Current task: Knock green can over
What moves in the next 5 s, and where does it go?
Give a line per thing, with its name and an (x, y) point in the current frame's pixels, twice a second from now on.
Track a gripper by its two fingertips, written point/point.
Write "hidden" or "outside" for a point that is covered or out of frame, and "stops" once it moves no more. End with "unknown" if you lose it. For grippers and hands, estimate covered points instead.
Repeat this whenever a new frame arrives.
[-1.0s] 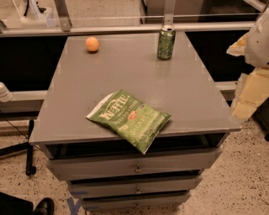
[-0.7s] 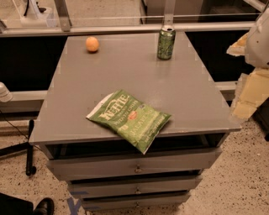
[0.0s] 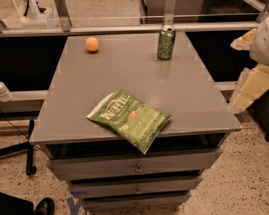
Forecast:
robot gripper: (232, 110)/(231, 45) (222, 86)/(232, 33) (205, 71)/(219, 27) (185, 61)/(201, 26) (170, 55)/(186, 27) (164, 55)/(179, 31) (160, 57)/(173, 35) (156, 56)/(167, 36) (152, 53)/(162, 36) (155, 50)/(163, 35) (158, 46)/(164, 33)

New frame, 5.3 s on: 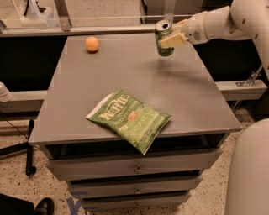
green can: (164, 38) (167, 48) (179, 67) (187, 78) (189, 82) (189, 83) (191, 85) (193, 87) (192, 86) (190, 83) (190, 82)
robot gripper: (160, 44)/(164, 32) (165, 56)/(165, 43) (180, 75)/(174, 59) (189, 86)/(180, 70) (192, 90)/(180, 72) (197, 95)/(175, 72) (202, 97)/(171, 68) (205, 98)/(170, 66) (206, 97)/(171, 65) (215, 94)/(185, 58) (231, 89)/(210, 47)

